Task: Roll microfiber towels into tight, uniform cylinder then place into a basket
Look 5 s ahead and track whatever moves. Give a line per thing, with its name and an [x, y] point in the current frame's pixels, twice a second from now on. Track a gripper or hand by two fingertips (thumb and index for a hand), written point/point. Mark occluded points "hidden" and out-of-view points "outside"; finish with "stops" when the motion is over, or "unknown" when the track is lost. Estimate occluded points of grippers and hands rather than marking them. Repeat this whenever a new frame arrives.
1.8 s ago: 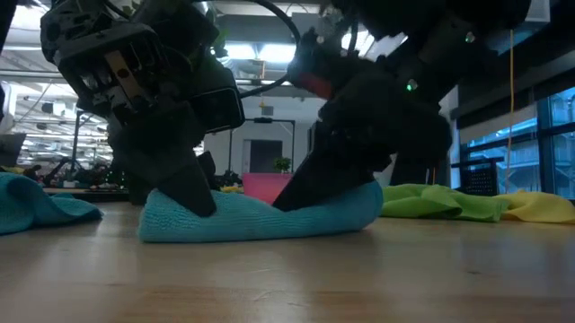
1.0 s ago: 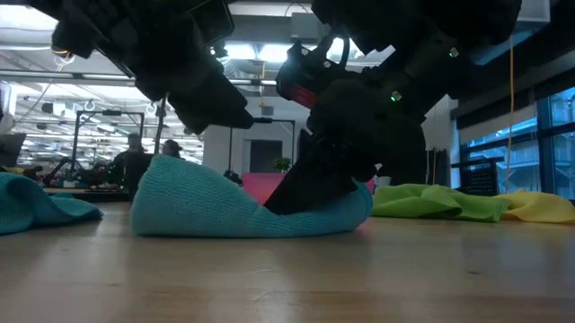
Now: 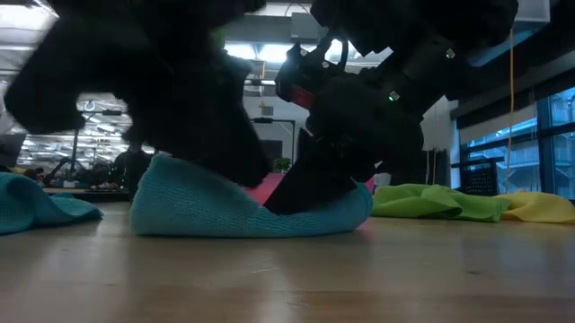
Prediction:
rolled teal towel: [250, 205] [253, 207] [256, 209] [244, 208] [243, 209] [239, 211] [241, 213] [247, 208] [247, 208] [251, 202] [256, 204]
left gripper: [254, 186]/[269, 170] [242, 206]/[255, 188] [231, 226]/[241, 206] [215, 231]/[226, 212] [215, 231]/[226, 212] [216, 231]/[226, 212] [220, 231]/[230, 211] [210, 211]/[222, 195] [203, 210]/[222, 190] [211, 190]/[226, 173] [212, 193]/[225, 177]
right gripper: [277, 214]/[264, 206] [280, 210]/[269, 204] [282, 206]/[274, 201] [344, 171]/[332, 162] [360, 218]/[326, 179] [336, 218]/[318, 178] [341, 226]/[342, 194] [357, 230]/[358, 194] [355, 225]/[358, 191] [356, 220]/[361, 191] [357, 221]/[362, 192]

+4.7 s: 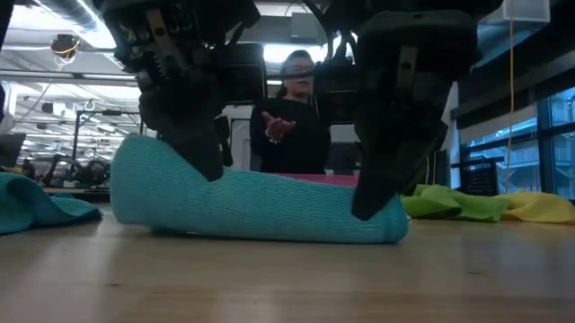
rolled teal towel: [253, 198] [257, 208] [266, 204] [261, 203] [261, 205] [261, 205] [262, 205] [267, 209] stops
left gripper: [215, 179]/[228, 165] [210, 201]/[222, 184] [212, 167]/[221, 161] [245, 146]/[253, 139] [234, 212]/[253, 177] [228, 212]/[251, 177] [223, 213]/[249, 178] [228, 221]/[249, 183] [224, 236]/[244, 188] [232, 234]/[243, 194] [241, 232]/[245, 197]
right gripper: [358, 218]/[362, 190] [356, 223]/[361, 193] [358, 225]/[362, 195] [360, 225]/[363, 195] [360, 225]/[363, 195] [360, 225]/[363, 195] [360, 225]/[363, 195] [360, 225]/[363, 195] [360, 225]/[363, 195] [357, 225]/[360, 195] [372, 205]/[365, 186]
hand on the left: [264, 113]/[295, 123] outside outside [262, 140]/[269, 153] outside outside [307, 154]/[315, 164] outside [286, 115]/[297, 129] [261, 114]/[273, 129] outside

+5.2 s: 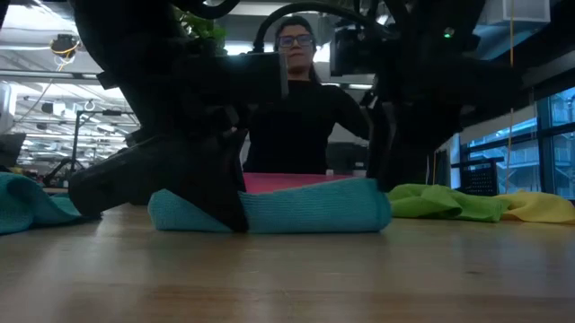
rolled teal towel: [270, 209] [272, 209] [270, 212] [269, 210] [268, 209] [275, 206] [304, 138] [307, 109] [310, 102] [312, 130] [312, 159]
left gripper: [243, 231]/[246, 197] [243, 231]/[246, 197] [243, 231]/[246, 197] [222, 231]/[229, 193] [201, 231]/[214, 188] [202, 223]/[208, 187] [250, 138]/[244, 123] [266, 111]/[261, 98] [271, 100]/[267, 87] [278, 131]/[273, 120] [279, 158]/[273, 150]
right gripper: [384, 191]/[370, 179] [366, 203]/[340, 174] [360, 233]/[347, 194] [354, 231]/[351, 196] [349, 229]/[354, 197] [352, 219]/[356, 188] [357, 140]/[362, 117] [349, 108]/[353, 95] [349, 102]/[353, 92] [348, 128]/[353, 118] [345, 158]/[351, 148]
hand on the left: outside outside outside outside [244, 116]/[250, 132] [250, 115]/[265, 133] [261, 83]/[270, 92] [243, 109]/[248, 117] [272, 144]/[284, 143] [263, 141]/[269, 149] [258, 139]/[261, 153]
hand on the right: outside [349, 91]/[347, 83] [340, 92]/[337, 110] [335, 105]/[331, 119] [331, 118]/[326, 126] [334, 125]/[330, 132] outside [333, 135]/[329, 144] [340, 145]/[333, 167] outside outside

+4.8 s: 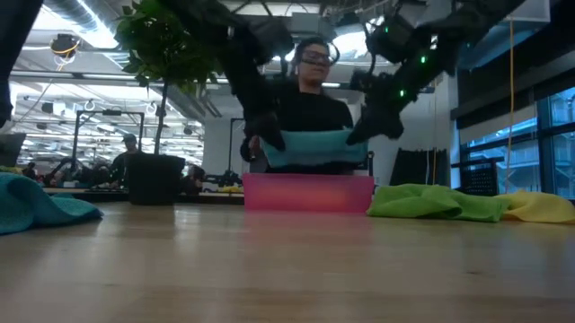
rolled teal towel: [314, 148] [311, 175] [308, 187] [307, 189] stops
green towel: [438, 204] [438, 204] [438, 204] [438, 204] [438, 204] [438, 204] [438, 204] [438, 204] [438, 204] [434, 202] [424, 198]
yellow towel: [532, 207] [532, 207] [532, 207] [532, 207] [532, 207] [532, 207] [532, 207] [532, 207] [532, 207] [525, 207] [507, 208]
left gripper: [282, 150]/[276, 140] [275, 171]/[269, 166] [267, 186]/[259, 181] [260, 188]/[252, 183] [263, 167]/[255, 161] [273, 131]/[265, 125] [282, 95]/[275, 88] outside outside outside [295, 59]/[299, 37]
right gripper: [348, 144]/[353, 133] [341, 179]/[347, 170] [342, 190]/[349, 182] [347, 191]/[352, 182] [351, 173]/[354, 164] [354, 142]/[356, 134] [357, 111]/[358, 104] [394, 126]/[390, 120] [419, 173]/[413, 167] [407, 191]/[402, 185] [383, 178]/[378, 172]
hand on the left: [258, 139]/[261, 153] outside outside [287, 144]/[297, 148] [281, 128]/[286, 130] [270, 103]/[268, 101] [259, 77]/[249, 72] [261, 154]/[254, 163] [270, 168]/[268, 175] [274, 166]/[276, 175] [270, 161]/[268, 174]
hand on the right: outside outside outside [337, 141]/[326, 152] [341, 129]/[334, 136] [347, 109]/[346, 109] [353, 90]/[358, 83] [342, 161]/[346, 174] [336, 169]/[337, 175] [336, 168]/[334, 175] [341, 163]/[341, 172]

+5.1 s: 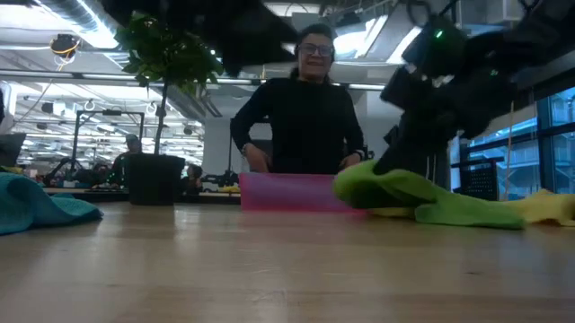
green towel: [422, 197] [442, 196] [449, 205] [445, 196] [440, 187] [436, 176] [434, 164] [432, 167] [411, 153] [330, 111] [305, 108]
yellow towel: [503, 208] [492, 210] [492, 210] [490, 210] [488, 211] [486, 212] [481, 214] stops
left gripper: [295, 59]/[299, 37] [331, 144]/[359, 110] [364, 182]/[390, 170] [374, 157]/[392, 146] [384, 131]/[394, 123] [389, 103]/[394, 96] [379, 74]/[383, 66] [372, 84]/[376, 76] [368, 68]/[373, 61] outside outside
right gripper: [378, 175]/[373, 170] [401, 167]/[394, 161] [409, 194]/[402, 187] [420, 177]/[416, 163] [431, 160]/[429, 139] [456, 144]/[454, 121] [528, 141]/[520, 130] [568, 160]/[559, 149] outside outside outside
hand on the left: [270, 160]/[267, 174] [259, 156]/[260, 170] [232, 146]/[232, 159] [246, 155]/[247, 165] [261, 163]/[262, 170] [274, 170]/[276, 175] [282, 169]/[286, 175] [295, 162]/[300, 170] [324, 138]/[330, 148] outside outside

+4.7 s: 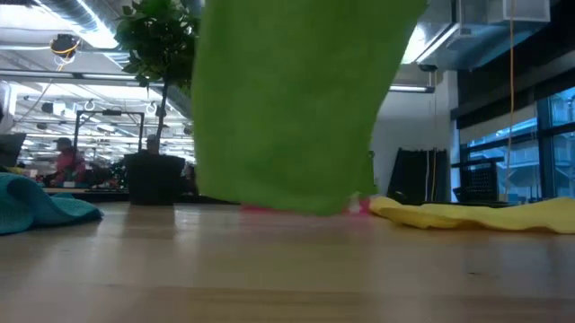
green towel: [297, 94] [310, 118] [322, 141] [334, 165] [344, 169] [355, 173] [365, 178] [371, 195] [377, 212] [391, 225] [404, 225]
left gripper: outside outside outside [236, 61]/[241, 57] [221, 94]/[226, 89] [205, 127]/[211, 122] [190, 160]/[196, 154] [208, 148]/[214, 143] [226, 137]/[231, 132] [243, 129]/[248, 125] [255, 168]/[259, 163]
right gripper: outside outside outside [431, 82]/[426, 78] [452, 90]/[446, 84] [473, 98]/[465, 90] [493, 106]/[485, 96] [495, 152]/[485, 144] [497, 199]/[485, 191] [513, 234]/[500, 227] [517, 188]/[503, 183]

